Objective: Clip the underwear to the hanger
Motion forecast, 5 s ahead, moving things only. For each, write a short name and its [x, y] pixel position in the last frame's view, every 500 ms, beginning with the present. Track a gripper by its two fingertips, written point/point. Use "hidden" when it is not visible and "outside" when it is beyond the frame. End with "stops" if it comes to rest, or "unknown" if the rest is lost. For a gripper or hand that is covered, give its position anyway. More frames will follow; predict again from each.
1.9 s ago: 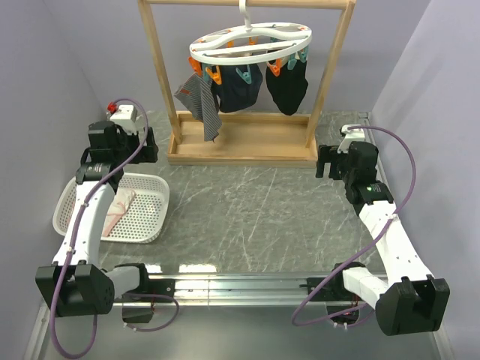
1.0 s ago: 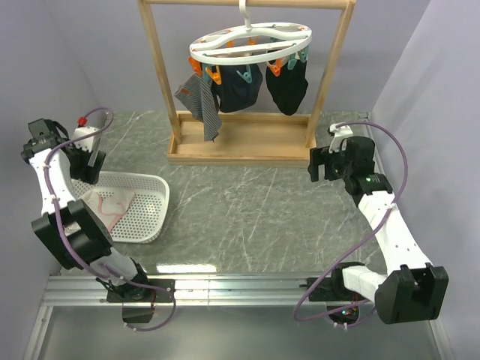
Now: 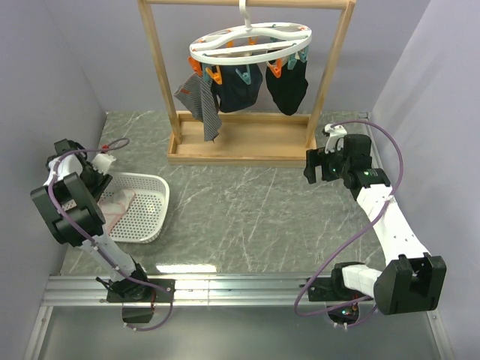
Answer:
white underwear with pink trim: [103, 211] [103, 209] [131, 151] [197, 133] [223, 174] [229, 181] [229, 183] [235, 192] [245, 211] [248, 218] [248, 218]
robot's left gripper: [85, 194]/[97, 202] [88, 196]/[88, 196] [105, 128]/[105, 128] [180, 116]/[180, 116] [221, 152]/[221, 152] [231, 156]/[231, 156] [233, 157]/[233, 157] [223, 161]/[223, 161] [227, 223]/[229, 231] [217, 187]/[225, 192] [216, 191]/[225, 194]
robot's right gripper: [305, 172]/[328, 166] [305, 173]/[328, 167] [305, 173]/[327, 167] [300, 175]/[320, 166] [283, 190]/[295, 177] [255, 199]/[263, 185] [248, 188]/[248, 188] [266, 177]/[266, 177] [286, 223]/[284, 202] [292, 209]/[301, 197] [289, 209]/[302, 208]

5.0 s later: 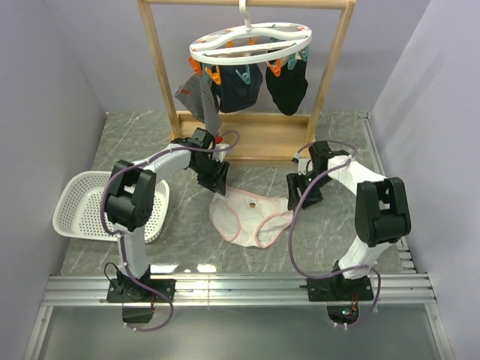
white underwear with pink trim: [248, 218] [249, 218] [256, 212] [262, 207] [260, 206] stops
robot's left gripper: [216, 191]/[225, 194] [217, 190]/[225, 193] [222, 190]/[222, 190] [221, 187]/[223, 187] [223, 180]/[230, 183] [221, 187]/[229, 188] [204, 159]/[219, 173] [178, 122]/[202, 131] [172, 78]/[185, 83] [184, 63]/[191, 69] [197, 63]/[203, 68]
robot's right gripper: [289, 208]/[302, 207] [286, 210]/[294, 212] [302, 196]/[302, 196] [297, 195]/[305, 195] [291, 183]/[293, 183] [287, 191]/[289, 191] [295, 149]/[311, 145] [290, 134]/[313, 126] [245, 146]/[265, 130] [226, 129]/[246, 115] [225, 118]/[245, 106]

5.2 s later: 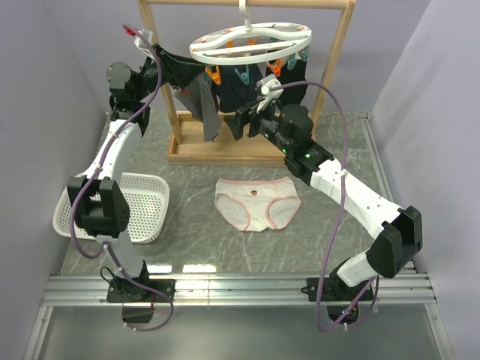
robot's left gripper: [199, 61]/[205, 66] [206, 64]/[208, 66] [209, 66]/[209, 66] [210, 66]/[210, 66] [213, 69]/[214, 69] [216, 71]/[216, 71] [210, 71]/[217, 74] [196, 68]/[204, 70] [211, 74]/[219, 74] [210, 73]/[218, 72] [210, 71]/[218, 70]
robot's right gripper: [225, 116]/[245, 104] [224, 113]/[244, 102] [217, 97]/[236, 90] [202, 103]/[218, 94] [208, 87]/[225, 80] [210, 83]/[217, 79] [214, 80]/[217, 78] stops

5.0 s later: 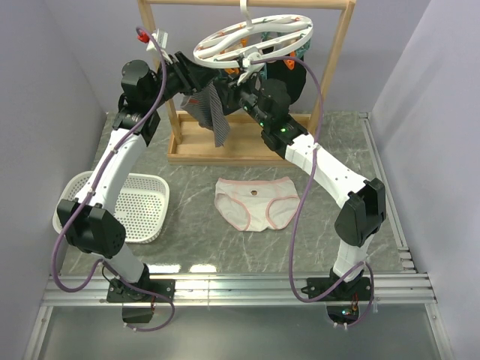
robot's left gripper: [210, 72]/[218, 71] [207, 74]/[216, 72] [213, 72]/[220, 71] [214, 70]/[221, 68] [211, 69]/[215, 68] [211, 68]/[214, 67] [212, 65]/[212, 65] stops
robot's right gripper: [214, 81]/[217, 80] [214, 81]/[217, 79] [213, 81]/[216, 79] [213, 79]/[216, 78] [213, 81]/[216, 80] [212, 82]/[215, 80] [213, 100]/[228, 91] [232, 149]/[243, 139] [232, 177]/[241, 169] [227, 187]/[241, 178] [228, 192]/[242, 185]

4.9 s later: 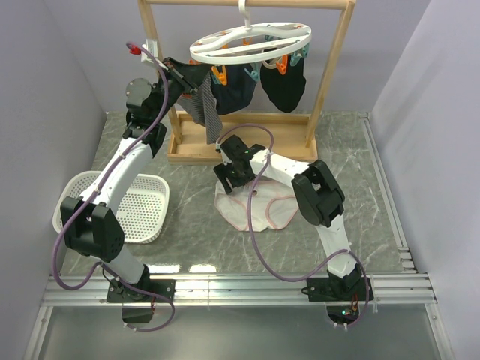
white underwear with pink trim: [257, 203] [256, 203] [251, 191] [239, 164] [236, 147] [233, 129] [233, 125] stops
robot's right gripper: [228, 193]/[242, 185] [236, 189]/[236, 189] [243, 183]/[243, 183] [239, 143]/[239, 143] [231, 113]/[231, 113] [233, 109]/[233, 109] [234, 102]/[234, 102] [234, 95]/[234, 95] stops

